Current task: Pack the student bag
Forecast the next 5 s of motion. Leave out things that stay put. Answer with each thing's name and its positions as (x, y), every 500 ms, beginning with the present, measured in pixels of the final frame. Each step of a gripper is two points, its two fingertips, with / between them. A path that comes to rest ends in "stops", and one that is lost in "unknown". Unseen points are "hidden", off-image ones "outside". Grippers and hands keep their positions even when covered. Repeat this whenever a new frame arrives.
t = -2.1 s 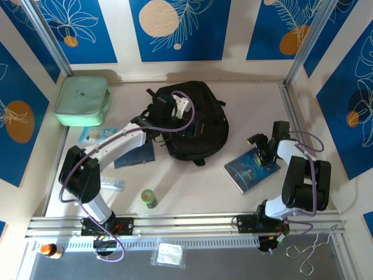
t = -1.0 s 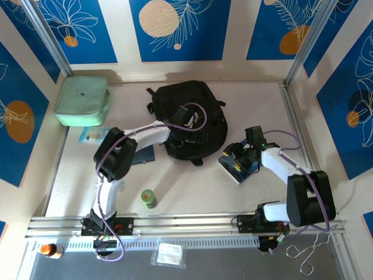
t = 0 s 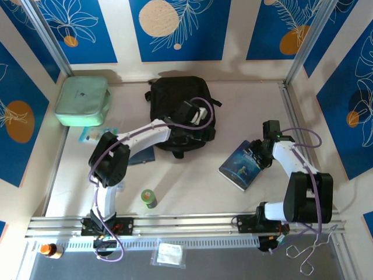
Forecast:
blue The Little Prince book: (244, 165) (239, 161) (236, 157) (236, 157) (237, 157) (237, 156) (238, 155) (221, 125) (204, 106) (199, 103) (199, 105)
robot's left gripper: (196, 133)/(212, 136) (214, 145)/(227, 147) (216, 153)/(224, 153) (219, 154)/(225, 154) (221, 154)/(226, 153) (224, 152)/(229, 151) (226, 153)/(228, 152) (217, 127)/(217, 126) (192, 107)/(192, 107) (188, 108)/(188, 108) (187, 105)/(187, 105)
robot's right gripper: (248, 153)/(258, 163) (245, 150)/(252, 158) (241, 147)/(247, 153) (240, 146)/(246, 153) (241, 145)/(246, 152) (241, 144)/(245, 152) (241, 144)/(245, 152) (241, 135)/(245, 145) (217, 123)/(221, 137) (203, 114)/(204, 128) (203, 111)/(203, 119)

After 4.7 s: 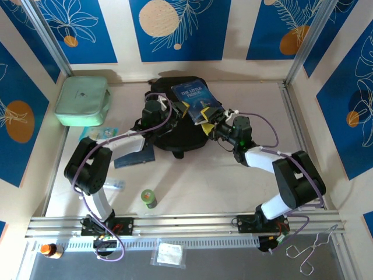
black backpack: (182, 114) (182, 114) (183, 115) (187, 117) (190, 120) stops
blue The Little Prince book: (198, 101) (199, 107) (208, 113) (226, 118) (244, 123) (245, 124) (246, 126) (247, 127) (245, 128) (244, 129) (238, 129)
robot's left gripper: (187, 106)/(187, 106) (186, 107)/(186, 107) (179, 122)/(187, 117) (192, 140)/(202, 138) (202, 139)/(212, 140) (199, 141)/(207, 147) (203, 145)/(208, 151) (204, 146)/(209, 152) (206, 149)/(207, 151) (201, 131)/(201, 131) (201, 117)/(201, 117)
robot's right gripper: (202, 111)/(203, 123) (204, 113)/(204, 117) (216, 122)/(217, 124) (239, 127)/(239, 128) (247, 131)/(248, 133) (249, 132)/(250, 133) (250, 134)/(250, 135) (250, 135)/(251, 136) (251, 135)/(251, 137) (261, 131)/(262, 133) (235, 145)/(236, 146)

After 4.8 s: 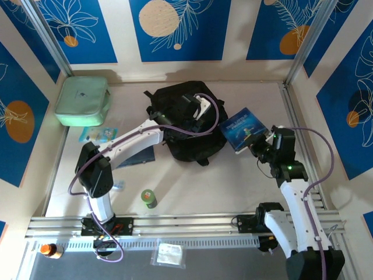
blue The Little Prince book: (244, 129) (230, 129) (217, 128) (205, 126) (199, 121) (199, 121) (199, 122) hidden hidden hidden hidden
robot's left gripper: (198, 120)/(198, 120) (203, 116)/(203, 116) (205, 117)/(205, 117) (206, 117)/(206, 117) (205, 117)/(205, 117) (205, 117)/(205, 117) (201, 119)/(203, 120) (166, 128)/(185, 132) (131, 146)/(149, 139) (142, 139)/(156, 133) (151, 154)/(166, 150)
robot's right gripper: (248, 139)/(249, 140) (227, 144)/(228, 145) (220, 138)/(221, 140) (215, 138)/(216, 139) (208, 130)/(208, 131) (203, 126)/(205, 134) (216, 128)/(221, 140) (228, 124)/(239, 135) (193, 124)/(207, 130) (191, 126)/(204, 132) (189, 129)/(203, 135)

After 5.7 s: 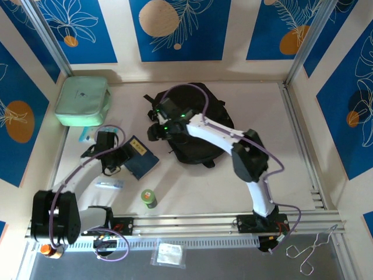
navy book with yellow label: (136, 157) (136, 157) (138, 154) (140, 148) (140, 149) (139, 149) (137, 132) (159, 107) (165, 101) (166, 100) (176, 100)
robot's left gripper: (119, 163)/(131, 154) (120, 166)/(129, 158) (124, 165)/(130, 159) (130, 152)/(134, 147) (135, 151)/(138, 147) (134, 151)/(135, 151) (132, 135)/(133, 135) (154, 111)/(154, 110) (161, 105)/(162, 104) (164, 106)/(164, 105) (163, 108)/(165, 104)
robot's right gripper: (152, 138)/(163, 136) (148, 151)/(154, 149) (152, 154)/(154, 153) (154, 152)/(156, 152) (155, 153)/(156, 153) (156, 153)/(158, 152) (168, 133)/(178, 134) (181, 122)/(189, 131) (182, 110)/(184, 123) (178, 106)/(180, 116) (180, 109)/(180, 110)

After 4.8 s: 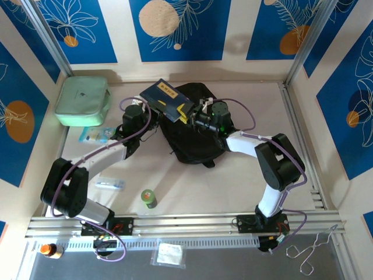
navy book with yellow label: (167, 100) (190, 99) (222, 108) (239, 115) (243, 118) (245, 119) (247, 123) (249, 131) (236, 138) (225, 129) (223, 127)
robot's left gripper: (164, 105)/(164, 104) (162, 113)/(171, 106) (188, 128)/(201, 131) (205, 143)/(215, 153) (206, 148)/(211, 154) (208, 153)/(211, 157) (209, 151)/(209, 151) (199, 131)/(199, 131) (197, 126)/(197, 126) (188, 130)/(196, 135) (184, 128)/(196, 135)
robot's right gripper: (178, 108)/(179, 112) (197, 107)/(197, 108) (232, 116)/(233, 117) (247, 123)/(248, 124) (250, 126)/(251, 127) (252, 126)/(253, 127) (255, 127)/(256, 128) (260, 136)/(260, 137) (240, 146)/(241, 147) (232, 134)/(233, 135) (231, 132)/(232, 133)

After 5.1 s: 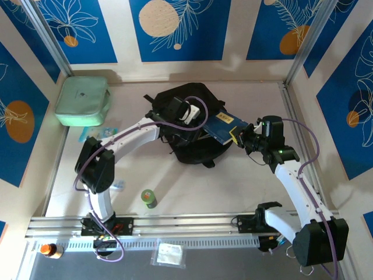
navy book with yellow label: (223, 127) (227, 131) (219, 130) (211, 129) (203, 127) (203, 126) (202, 126) (202, 125) hidden hidden hidden
robot's left gripper: (185, 127)/(197, 134) (188, 125)/(189, 125) (192, 116)/(192, 116) (196, 116)/(196, 116) (198, 116)/(198, 116) (199, 118)/(199, 118) (199, 118)/(199, 118) (194, 119)/(205, 125) (160, 124)/(168, 122) (162, 130)/(166, 127) (165, 130)/(167, 129)
robot's right gripper: (231, 132)/(232, 133) (236, 138)/(236, 139) (227, 150)/(228, 151) (221, 140)/(221, 142) (215, 135)/(216, 136) (208, 129)/(209, 131) (211, 131)/(217, 141) (234, 137)/(242, 148) (234, 139)/(243, 151) (233, 140)/(242, 152) (231, 143)/(239, 155)

